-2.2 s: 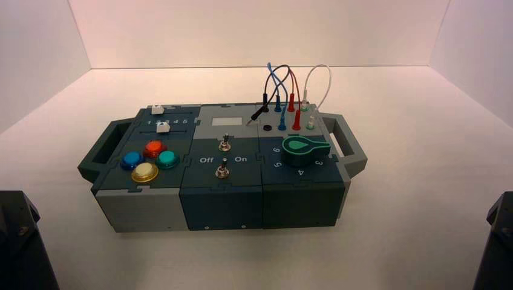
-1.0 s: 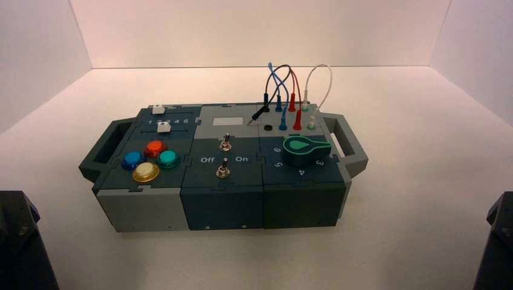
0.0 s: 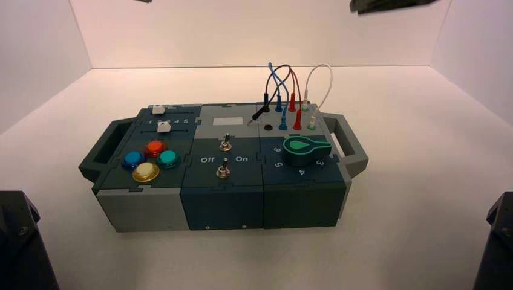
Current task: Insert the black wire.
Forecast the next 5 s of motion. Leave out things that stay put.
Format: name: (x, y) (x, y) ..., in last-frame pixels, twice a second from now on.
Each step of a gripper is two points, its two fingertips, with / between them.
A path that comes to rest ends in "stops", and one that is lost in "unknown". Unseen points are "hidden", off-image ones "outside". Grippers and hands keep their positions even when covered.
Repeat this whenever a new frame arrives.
robot's left gripper: outside (155, 25)/(155, 25) stops
robot's right gripper: outside/(378, 9) outside/(376, 34) (300, 55)/(336, 78) (273, 77)/(314, 98) (258, 89)/(303, 108) (249, 94)/(294, 112) (245, 91)/(290, 109) (237, 97)/(282, 114) (219, 93)/(267, 110) (226, 102)/(274, 117) (232, 99)/(279, 114)

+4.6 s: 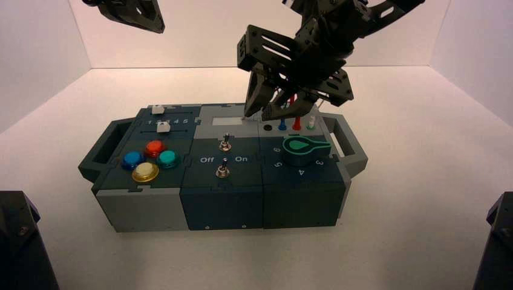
black wire plug: (252, 111) (253, 111) (253, 110) (253, 110) (253, 109) (253, 107) (253, 106) (252, 105) (252, 90) (252, 97) (251, 96)
robot's left gripper: (155, 24)/(155, 24) (155, 25)/(155, 25) (155, 25)/(155, 25) (155, 25)/(155, 25) (154, 25)/(154, 25) (154, 24)/(154, 24) (154, 24)/(154, 24) (154, 23)/(154, 23) (154, 24)/(154, 24) (179, 38)/(179, 38) (204, 52)/(205, 52)
robot's right gripper: (228, 104)/(276, 120) (234, 97)/(280, 112) (237, 103)/(282, 116) (237, 99)/(282, 113) (240, 100)/(279, 112) (241, 96)/(276, 108) (248, 93)/(275, 102) (259, 94)/(261, 95) (261, 73)/(263, 74) (261, 81)/(263, 82) (259, 79)/(261, 80)

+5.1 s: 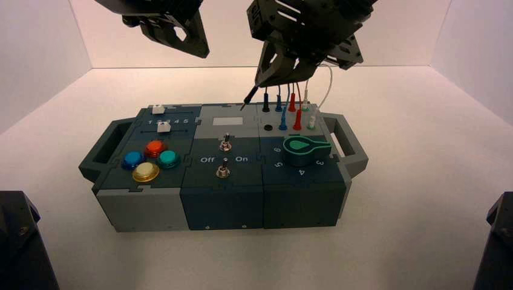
black wire plug: (251, 95) (263, 96) (275, 101) (274, 104) (268, 108) (267, 108) (269, 106) (270, 107) (271, 110) (270, 112) (269, 118)
robot's right gripper: (259, 78)/(261, 78) (270, 74)/(272, 75) (280, 80)/(282, 79) (278, 84)/(280, 84) (268, 90)/(270, 90) (269, 92)/(270, 91) (270, 87)/(271, 86) (270, 85)/(272, 84) (271, 94)/(273, 93) (271, 96)/(273, 95) (268, 102)/(270, 101)

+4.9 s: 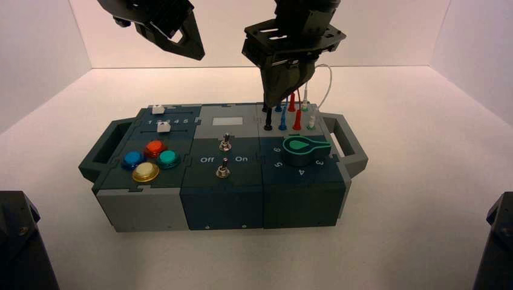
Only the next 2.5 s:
robot's left gripper: (199, 54)/(199, 54) (199, 54)/(199, 54) (199, 53)/(199, 53) (199, 52)/(199, 52) (199, 47)/(199, 47) (199, 41)/(199, 41)
robot's right gripper: (269, 99)/(270, 99) (272, 107)/(274, 106) (272, 110)/(274, 109) (272, 116)/(274, 115) (270, 110)/(277, 108) (265, 76)/(282, 71)

